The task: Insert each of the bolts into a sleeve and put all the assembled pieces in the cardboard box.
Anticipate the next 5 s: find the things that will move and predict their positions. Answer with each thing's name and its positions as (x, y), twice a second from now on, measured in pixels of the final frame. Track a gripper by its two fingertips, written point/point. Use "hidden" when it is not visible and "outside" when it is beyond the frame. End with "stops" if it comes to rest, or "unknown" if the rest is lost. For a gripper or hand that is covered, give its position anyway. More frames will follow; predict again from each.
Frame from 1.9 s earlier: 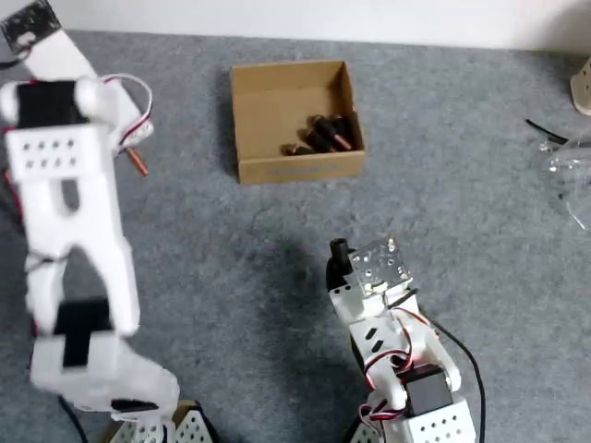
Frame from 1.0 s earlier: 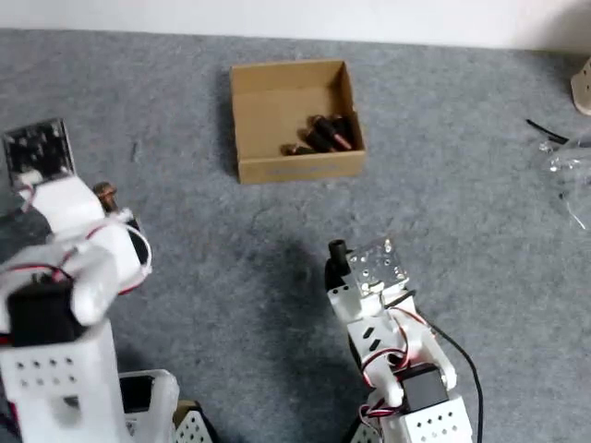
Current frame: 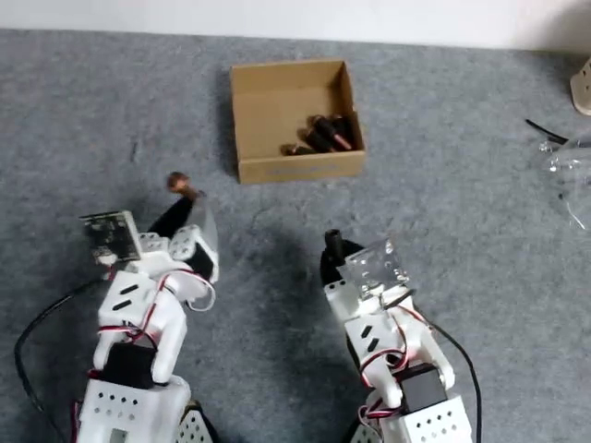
copper bolt: (194, 197) (225, 201) (250, 205) (256, 211) (261, 217) (268, 225) (282, 243) (288, 253) (293, 247) (307, 233) (316, 214)
black sleeve: (335, 247) (311, 243) (291, 241) (288, 244) (285, 247) (283, 249) (286, 251) (287, 253) (292, 248) (307, 234) (316, 216)
left gripper: (190, 195)/(201, 191) (223, 199)/(234, 197) (249, 203)/(261, 202) (254, 209)/(266, 208) (259, 216)/(271, 213) (262, 221)/(277, 220) (264, 224)/(292, 228) (230, 213)/(279, 213) (177, 194)/(191, 195) (173, 189)/(178, 190) (177, 188)/(182, 189)
right gripper: (326, 250)/(344, 241) (302, 247)/(319, 236) (282, 244)/(299, 232) (279, 248)/(295, 234) (276, 251)/(291, 236) (274, 254)/(289, 238) (275, 255)/(291, 238) (274, 253)/(290, 238) (281, 246)/(297, 234) (296, 232)/(313, 221) (305, 213)/(323, 203)

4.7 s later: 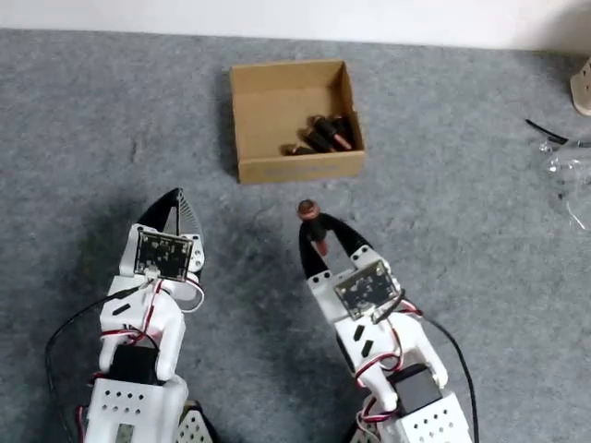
copper bolt: (314, 226) (317, 206) (320, 187) (318, 152) (315, 113) (313, 114) hidden (295, 146) stops
black sleeve: (314, 228) (317, 208) (321, 189) hidden hidden hidden hidden (296, 146) stops
right gripper: (303, 225)/(320, 215) (307, 205)/(324, 196) (310, 184)/(328, 176) (310, 152)/(327, 146) (308, 118)/(324, 112) (304, 126)/(322, 119) (297, 141)/(320, 132) (297, 126)/(325, 118) (311, 113)/(342, 110) (325, 74)/(377, 81) (345, 103)/(406, 105)

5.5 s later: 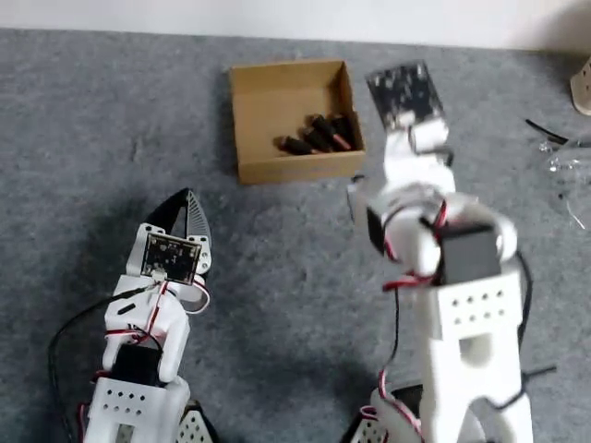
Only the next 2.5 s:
left gripper: (187, 188)/(192, 189) (187, 188)/(192, 189) (187, 203)/(192, 204) (187, 239)/(193, 241) (187, 272)/(193, 274) (185, 290)/(191, 292)
right gripper: (354, 178)/(404, 171) (355, 220)/(400, 211) (361, 257)/(402, 247) (372, 287)/(410, 278) (382, 311)/(419, 304) (392, 311)/(427, 312)

